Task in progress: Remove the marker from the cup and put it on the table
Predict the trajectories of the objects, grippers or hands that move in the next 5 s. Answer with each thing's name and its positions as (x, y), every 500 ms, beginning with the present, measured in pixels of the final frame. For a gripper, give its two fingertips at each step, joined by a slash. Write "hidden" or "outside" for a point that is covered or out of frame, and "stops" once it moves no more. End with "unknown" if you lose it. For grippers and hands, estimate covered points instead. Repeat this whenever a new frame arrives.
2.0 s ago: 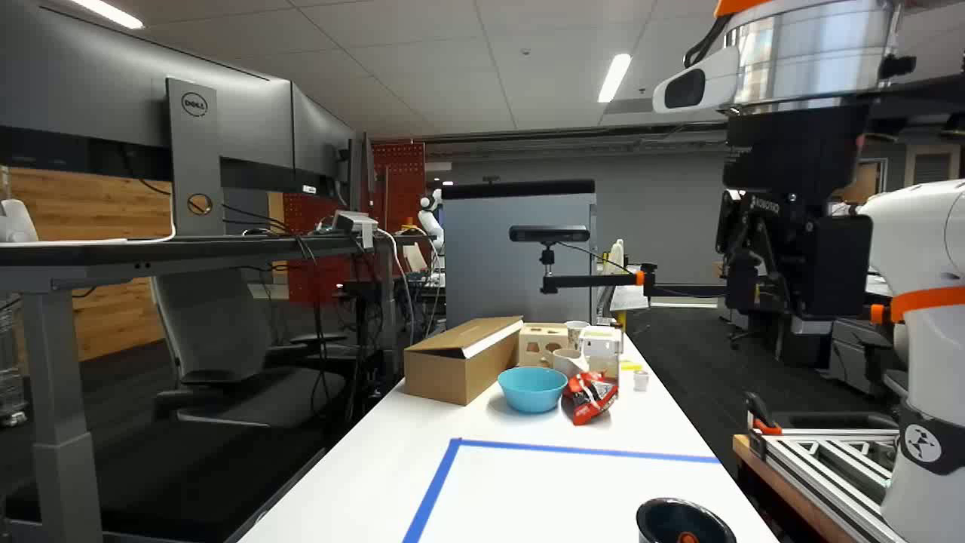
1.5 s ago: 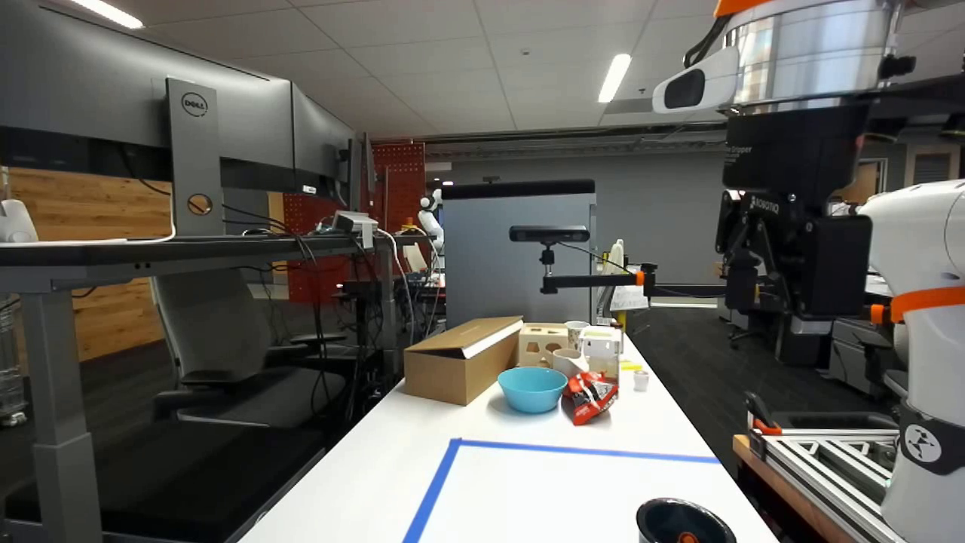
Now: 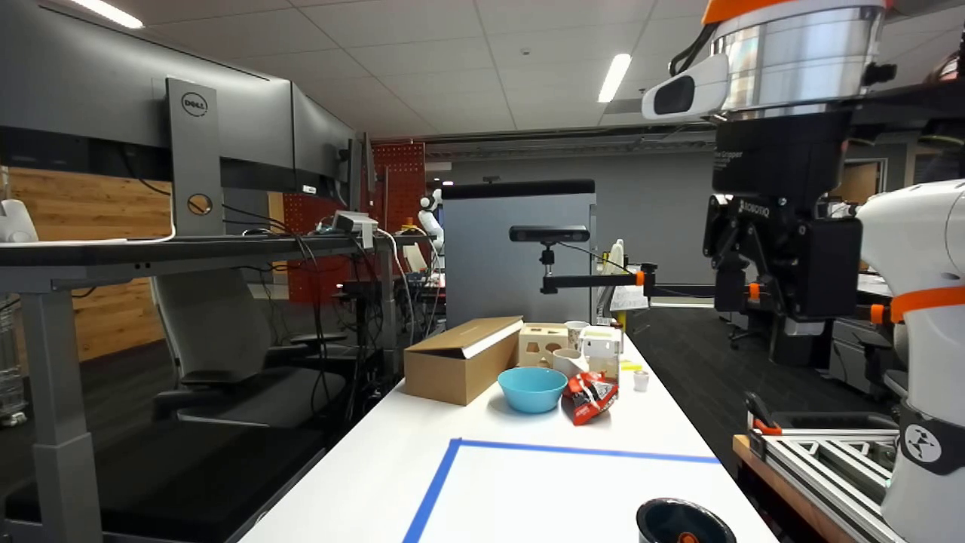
gripper: (726, 310)/(782, 358) (678, 340)/(749, 370) (679, 357)/(754, 383) (612, 342)/(695, 369) (572, 340)/(653, 356) (577, 403)/(652, 418) (594, 471)/(670, 493) (587, 464)/(663, 487) (582, 456)/(658, 475) (578, 445)/(651, 461) (596, 465)/(672, 477)

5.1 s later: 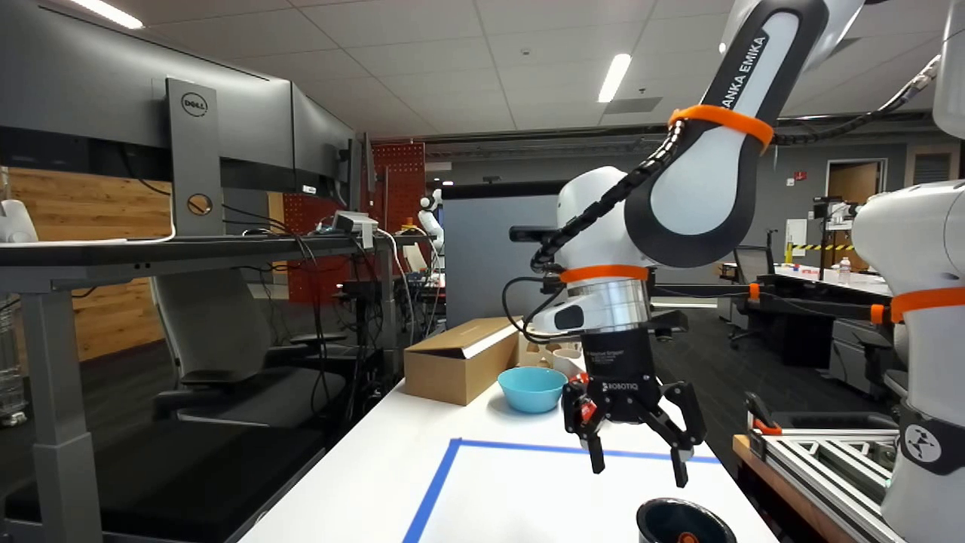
gripper: (602, 472)/(679, 483) (616, 500)/(702, 509) (623, 501)/(710, 513) (640, 515)/(727, 527) outside outside (646, 535)/outside (647, 505)/(733, 529) (654, 492)/(736, 515) (663, 502)/(746, 525) (666, 515)/(750, 539)

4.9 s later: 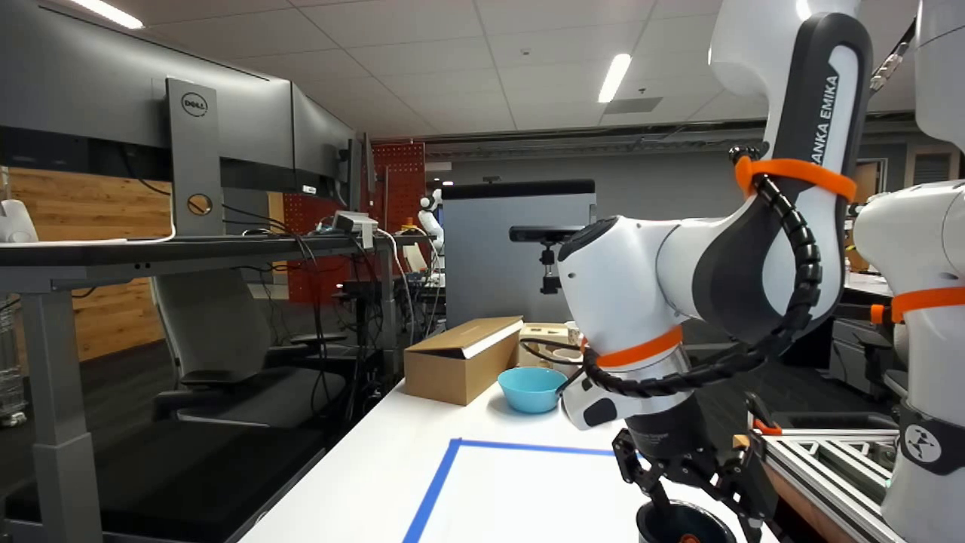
marker with orange cap: (689, 538) (689, 538) (689, 538) (691, 539) (696, 540) (698, 540) (683, 537) (677, 507) (671, 475) (643, 411) (572, 407)
gripper: (667, 514)/(751, 538) (664, 524)/outside (669, 539)/outside outside outside outside (675, 540)/outside (668, 531)/(684, 538) (651, 483)/(668, 490) (628, 386)/(644, 391) (558, 383)/(572, 389)

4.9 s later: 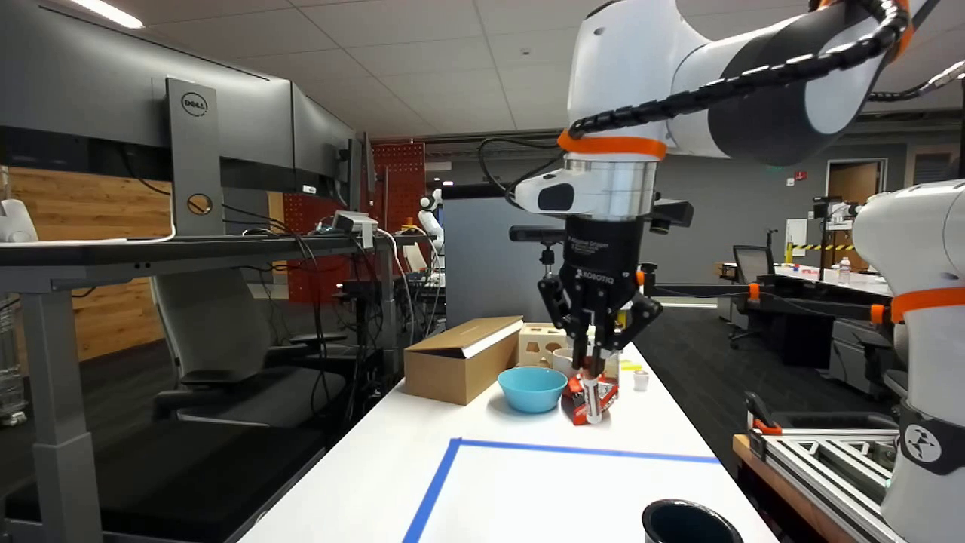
marker with orange cap: (590, 386) (527, 463) (510, 532) hidden hidden hidden hidden hidden hidden hidden hidden
gripper: (578, 367)/(592, 373) (513, 448)/(528, 455) (495, 522)/(509, 528) outside outside outside (496, 492)/(561, 531) (563, 420)/(617, 465) (600, 405)/(651, 448) stops

